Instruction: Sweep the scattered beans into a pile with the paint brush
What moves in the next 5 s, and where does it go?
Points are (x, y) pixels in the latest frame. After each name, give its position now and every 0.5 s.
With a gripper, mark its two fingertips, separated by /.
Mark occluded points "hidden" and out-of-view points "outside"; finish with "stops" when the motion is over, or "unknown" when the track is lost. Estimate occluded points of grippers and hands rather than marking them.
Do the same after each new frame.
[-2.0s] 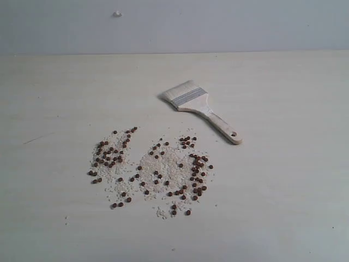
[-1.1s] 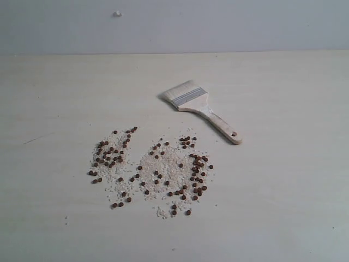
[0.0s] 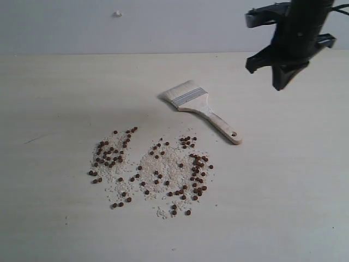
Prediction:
wooden paint brush: (198, 108) (198, 108) (198, 108) (198, 108) (198, 108) (198, 108) (199, 107) (201, 106) (204, 98) (208, 91) (209, 87)
right gripper: (277, 90)/(281, 88) (225, 98)/(229, 97) (227, 98)/(231, 97) (221, 108)/(230, 104) (216, 118)/(228, 111) (210, 127)/(227, 117) (215, 129)/(230, 121) (220, 129)/(231, 123) (222, 115)/(231, 109) (224, 100)/(233, 94) (222, 91)/(231, 85)

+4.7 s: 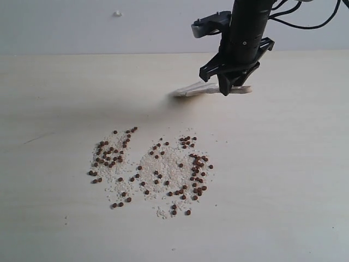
wooden paint brush: (210, 89) (208, 86) (205, 84) (203, 81) (202, 82) (199, 82) (199, 82) (198, 77) (175, 58) (153, 53) (155, 59)
left gripper: outside outside outside (99, 31)/(97, 27) (184, 94)/(168, 53) (192, 92)/(178, 58) (190, 89)/(183, 72) (188, 86)/(185, 79) (169, 71)/(167, 65) (150, 67)/(148, 64) (153, 74)/(151, 70)
right gripper: (225, 95)/(234, 89) (221, 88)/(230, 82) (217, 82)/(226, 76) (213, 75)/(221, 69) (212, 76)/(220, 70) (210, 76)/(218, 70) (209, 75)/(217, 69) (201, 61)/(217, 52) outside (147, 12)/(146, 4) (158, 16)/(161, 6)

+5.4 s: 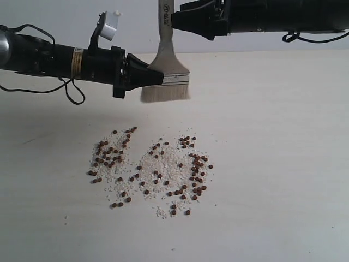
wooden paint brush: (166, 62) (179, 64) (181, 60) (181, 61) (186, 55) (207, 37) (206, 25) (198, 18) (194, 12) (208, 3) (213, 3)
left gripper: (164, 78)/(161, 74) (176, 81)/(174, 77) (178, 75)/(176, 71) (178, 75)/(176, 71) (172, 71)/(166, 55) (147, 51)/(145, 43) (98, 36)/(96, 30) outside outside outside outside
right gripper: (172, 21)/(181, 8) (162, 22)/(172, 8) (162, 29)/(170, 17) (165, 24)/(168, 16) (172, 18)/(173, 12) (193, 12)/(192, 5) outside outside outside outside outside

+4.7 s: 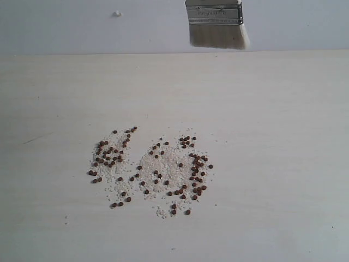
wooden paint brush: (214, 1) (212, 5) (179, 25) (147, 45) (126, 63) (117, 92) (124, 102) (129, 106) (115, 80) (86, 78) (78, 93)
right gripper: outside outside outside (119, 18)/(118, 10) (104, 46)/(104, 36) (94, 81)/(94, 73) (99, 88)/(99, 81) (101, 86)/(101, 79) (79, 51)/(79, 43) (50, 44)/(55, 38) (52, 60)/(60, 57)

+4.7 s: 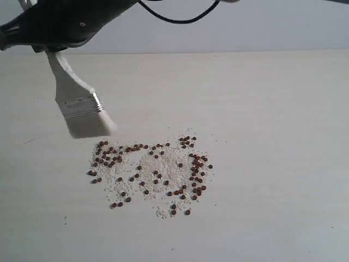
wooden paint brush: (74, 85) (81, 99) (89, 113) (98, 121) (117, 123) (128, 120) (123, 110) (67, 139) (73, 149) (106, 140) (95, 118)
brown beans and white grains: (153, 170) (153, 170) (153, 170) (154, 171) (158, 171) (161, 171) stops
right gripper: (39, 50)/(48, 46) (60, 67)/(68, 64) (81, 83)/(89, 83) (96, 93)/(104, 93) (114, 96)/(122, 95) (127, 92)/(136, 90) (121, 76)/(131, 73) (63, 107)/(76, 105) (64, 117)/(77, 113) (96, 109)/(109, 104) (83, 81)/(97, 76)

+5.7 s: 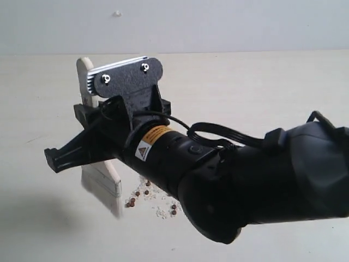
wooden paint brush: (97, 148) (116, 166) (123, 148) (131, 163) (140, 188) (149, 184) (157, 180) (152, 155) (158, 151) (183, 174) (200, 188)
brown beans and white grains: (163, 171) (166, 171) (168, 171) (168, 171) (168, 171) (168, 171) (168, 171) (169, 166) (170, 163) stops
right gripper: (78, 111)/(94, 108) (101, 129)/(115, 126) (106, 119)/(120, 115) (105, 139)/(113, 130) (104, 166)/(105, 152) (117, 161)/(119, 148) (131, 155)/(132, 144) (128, 130)/(130, 120) (128, 123)/(129, 113) (151, 144)/(152, 133) (171, 158)/(171, 148)

